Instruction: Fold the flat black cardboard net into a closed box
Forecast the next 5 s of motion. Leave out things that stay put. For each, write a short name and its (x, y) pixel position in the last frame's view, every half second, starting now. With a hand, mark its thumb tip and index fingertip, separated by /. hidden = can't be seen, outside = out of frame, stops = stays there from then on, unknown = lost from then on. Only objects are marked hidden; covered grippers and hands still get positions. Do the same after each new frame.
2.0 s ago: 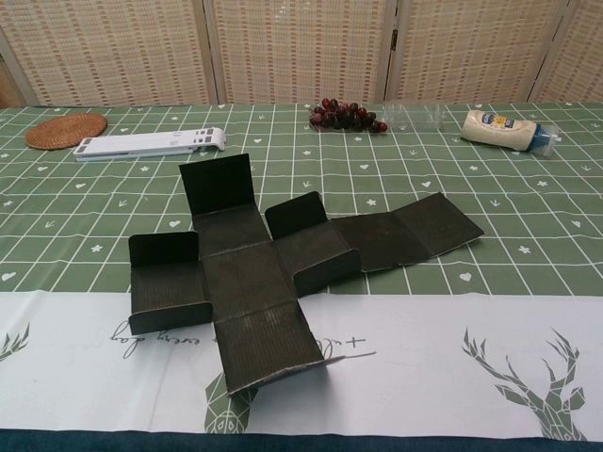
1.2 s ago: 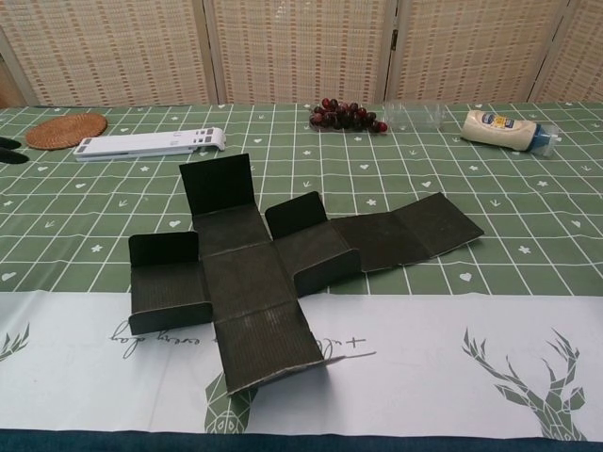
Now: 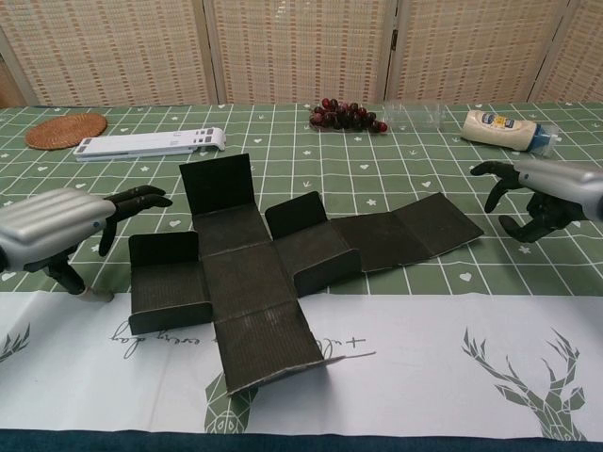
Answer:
black cardboard box: (275, 267) (272, 266) (260, 266) (249, 266) (241, 265) (235, 267) (234, 269) (236, 264) (240, 265) stops
left robot hand: (112, 297)/(171, 202) (123, 296)/(181, 205) (128, 289)/(190, 193) (135, 282)/(199, 177) (150, 275)/(202, 163) (165, 271)/(213, 159) (164, 266)/(209, 153) (141, 251)/(180, 140) (97, 229)/(127, 116) (45, 205)/(66, 87) (8, 199)/(26, 73)
right robot hand: (500, 218)/(471, 172) (469, 234)/(442, 187) (431, 236)/(403, 187) (392, 242)/(361, 187) (358, 249)/(327, 189) (333, 264)/(301, 202) (335, 268)/(301, 206) (377, 263)/(345, 184) (412, 267)/(378, 160) (437, 247)/(395, 136) (402, 252)/(334, 165)

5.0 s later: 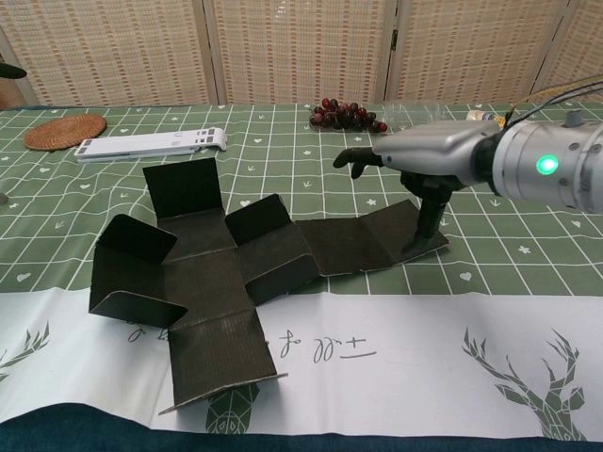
black cardboard box: (240, 269) (240, 269) (240, 269) (240, 269) (238, 268) (247, 264) (247, 264) (247, 267) (247, 274) (246, 281) (243, 288)
left robot hand: (8, 199)/(26, 73) (0, 202)/(17, 77) (0, 204)/(9, 79) (0, 207)/(9, 81) (0, 212)/(1, 85) (0, 254)/(34, 138) (63, 269)/(108, 159) (108, 278)/(153, 169) (141, 285)/(179, 170) (159, 294)/(195, 179) (169, 305)/(205, 196)
right robot hand: (402, 252)/(334, 165) (364, 280)/(296, 206) (366, 282)/(297, 211) (368, 284)/(298, 218) (357, 273)/(294, 215) (363, 269)/(301, 209) (363, 269)/(301, 209) (359, 267)/(293, 209) (350, 260)/(273, 208) (345, 258)/(262, 208) (341, 258)/(251, 212)

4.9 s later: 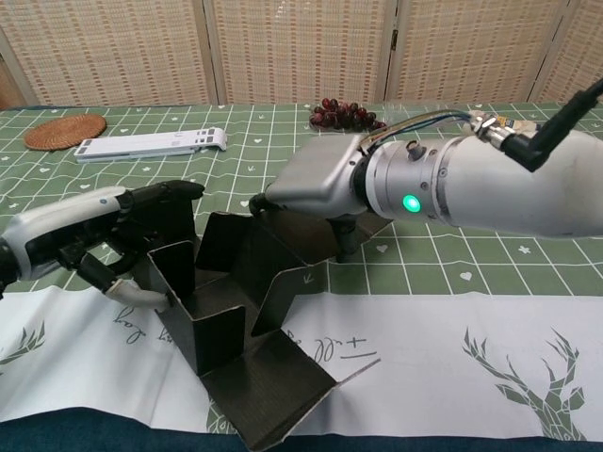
black cardboard box: (245, 286) (236, 293) (227, 296) (225, 298) (221, 300) (217, 295) (218, 295) (220, 285) (206, 263) (168, 217) (129, 155)
left robot hand: (169, 303)/(204, 193) (171, 313)/(211, 207) (166, 323)/(217, 213) (162, 327)/(214, 219) (157, 331)/(208, 226) (156, 334)/(201, 240) (160, 331)/(204, 239) (163, 325)/(204, 235) (154, 299)/(190, 220) (116, 236)/(149, 179) (64, 150)/(100, 119)
right robot hand: (344, 260)/(255, 213) (332, 251)/(233, 211) (320, 242)/(216, 209) (312, 243)/(202, 214) (302, 245)/(186, 218) (292, 241)/(170, 211) (296, 243)/(172, 211) (297, 248)/(169, 203) (301, 235)/(175, 164) (339, 204)/(235, 82) (396, 188)/(332, 37)

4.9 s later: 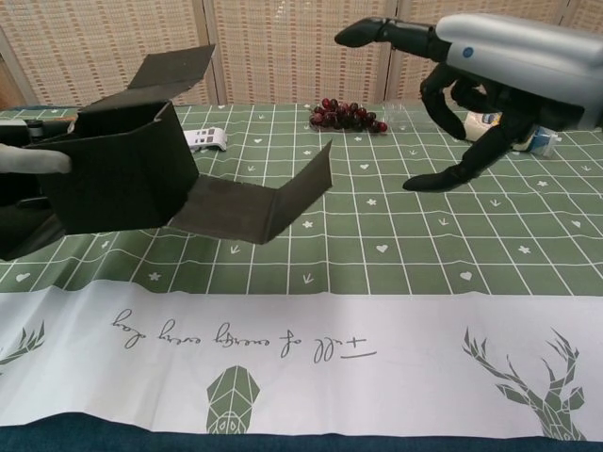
black cardboard box: (133, 164) (113, 119) (108, 103) (117, 128) (128, 159) (150, 218) (164, 252) (172, 266) (175, 269) stops
left robot hand: (70, 164)/(106, 130) (40, 93)/(80, 75) (26, 71)/(66, 58) (39, 119)/(83, 89) (58, 173)/(105, 124) (105, 250)/(146, 180) (133, 292)/(173, 216) (141, 305)/(183, 229) (144, 307)/(187, 231) stops
right robot hand: (404, 186)/(336, 39) (363, 197)/(317, 29) (273, 177)/(240, 0) (238, 169)/(204, 0) (215, 177)/(167, 17) (239, 246)/(143, 106) (241, 280)/(148, 170) (237, 291)/(177, 229) (236, 301)/(183, 255) (227, 301)/(179, 267) (229, 305)/(180, 274)

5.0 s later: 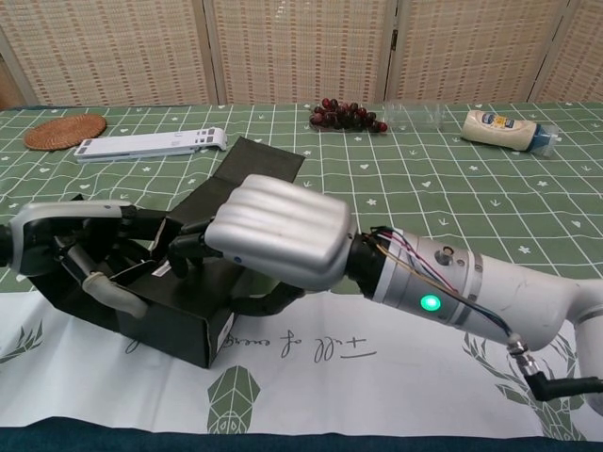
black cardboard box: (174, 270) (176, 272) (176, 271) (172, 269) (183, 267) (188, 265) (192, 264) (190, 264) (177, 264) (170, 265) (169, 265)
left robot hand: (145, 312)/(189, 233) (147, 313)/(191, 234) (146, 313)/(191, 234) (143, 306)/(187, 229) (146, 305)/(188, 222) (131, 280)/(180, 196) (111, 250)/(164, 165) (74, 226)/(130, 138) (51, 218)/(111, 131) (33, 212)/(98, 124) (20, 209)/(89, 120)
right robot hand: (229, 305)/(180, 274) (229, 305)/(185, 282) (227, 306)/(192, 292) (220, 300)/(190, 289) (236, 287)/(183, 265) (291, 274)/(222, 226) (342, 266)/(264, 199) (327, 271)/(263, 221) (313, 285)/(253, 204) (295, 297)/(251, 200) (263, 308)/(241, 215)

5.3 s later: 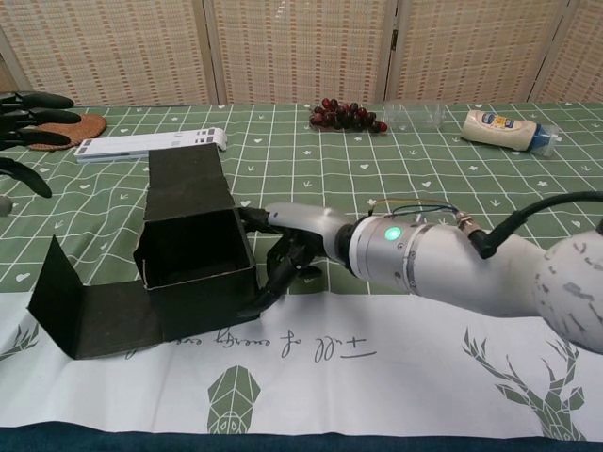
black cardboard box: (168, 265) (171, 241) (219, 164) (239, 114) (225, 95) (211, 116) (205, 139) (205, 164) (214, 192) (231, 207) (233, 223)
left robot hand: (11, 206)/(81, 119) (1, 172)/(30, 66) outside outside (69, 166)/(42, 42) (46, 151)/(67, 28) (58, 131)/(65, 7) (89, 143)/(95, 8) (119, 206)/(163, 100) (158, 219)/(191, 138) (167, 243)/(190, 192)
right robot hand: (237, 314)/(219, 222) (224, 283)/(219, 203) (265, 211)/(282, 143) (288, 169)/(318, 108) (279, 155)/(318, 99) (262, 188)/(295, 113) (242, 214)/(271, 133) (236, 236)/(258, 154) (241, 258)/(256, 180) (251, 272)/(260, 196) (253, 286)/(259, 211)

